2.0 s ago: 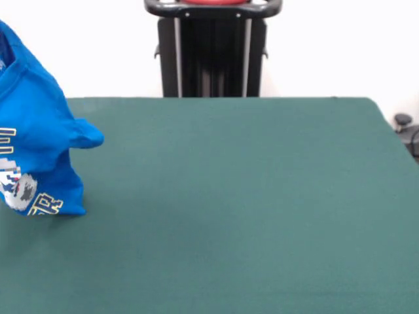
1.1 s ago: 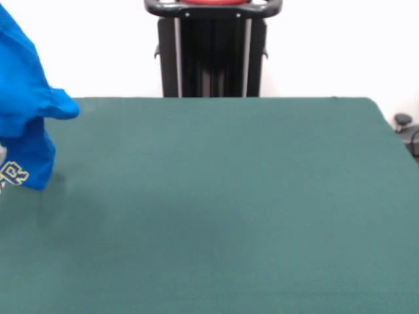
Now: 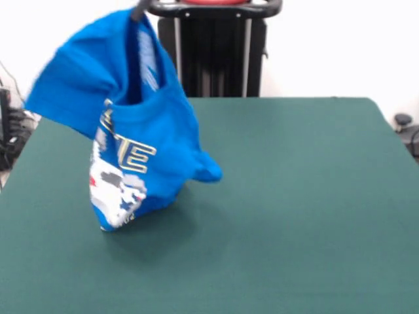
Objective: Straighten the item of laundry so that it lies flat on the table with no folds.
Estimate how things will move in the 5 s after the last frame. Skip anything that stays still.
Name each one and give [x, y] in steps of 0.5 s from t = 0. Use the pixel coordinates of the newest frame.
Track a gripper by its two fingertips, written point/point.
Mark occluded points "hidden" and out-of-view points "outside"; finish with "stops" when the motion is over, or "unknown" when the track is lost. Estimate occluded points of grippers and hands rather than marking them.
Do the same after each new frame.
blue printed T-shirt: [126, 119] [152, 145] [164, 157] [167, 161] [166, 157] [170, 143] [191, 132] [215, 126] [237, 128] [250, 144] [250, 144]
gripper: [138, 24]/[138, 24] [171, 60]/[171, 60] [184, 78]/[184, 78] [182, 95]/[182, 95] [188, 115]/[188, 115] [214, 105]/[214, 105] [255, 89]/[255, 89] [280, 78]/[280, 78] [314, 85]/[314, 82] [321, 88]/[317, 76] [245, 89]/[244, 78]

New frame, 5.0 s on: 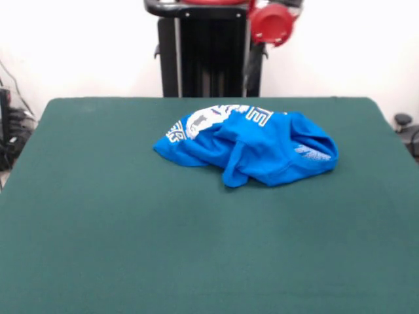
gripper: [245, 89]/[244, 78] [209, 124]/[211, 111] [220, 135]/[225, 122] [251, 109]/[255, 98] [277, 118]/[278, 106] [296, 139]/[296, 133] [287, 148]/[287, 148] [268, 153]/[268, 153] [272, 152]/[272, 152] [295, 135]/[295, 135] [318, 129]/[318, 129]

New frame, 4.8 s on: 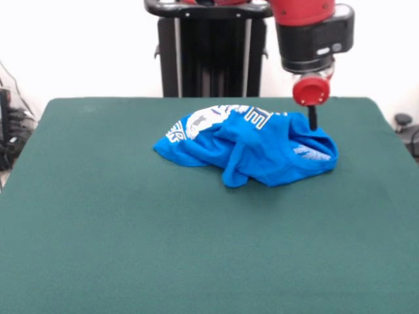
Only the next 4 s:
blue printed T-shirt: [250, 144] [250, 144] [248, 145] [248, 145] [249, 146] [255, 151] [266, 164] [272, 172] [272, 172]
gripper: [311, 128]/[311, 128] [319, 136]/[319, 136] [308, 147]/[308, 147] [308, 147]/[308, 147] [308, 148]/[308, 148] [314, 170]/[314, 170] [328, 194]/[328, 194] [353, 241]/[353, 241] [390, 302]/[390, 302]

